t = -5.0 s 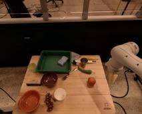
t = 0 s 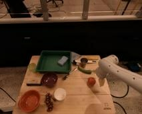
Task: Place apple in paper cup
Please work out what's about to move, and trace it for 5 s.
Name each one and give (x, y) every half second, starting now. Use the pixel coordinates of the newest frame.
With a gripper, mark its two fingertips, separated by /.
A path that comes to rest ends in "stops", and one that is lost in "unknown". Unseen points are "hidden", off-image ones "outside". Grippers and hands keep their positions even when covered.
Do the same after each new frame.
robot's right gripper: (101, 86)/(93, 73) (100, 86)/(92, 73) (99, 86)/(91, 74) (99, 86)/(91, 74) (99, 86)/(90, 74) (99, 87)/(90, 75) (99, 87)/(90, 75) (99, 87)/(90, 75) stops

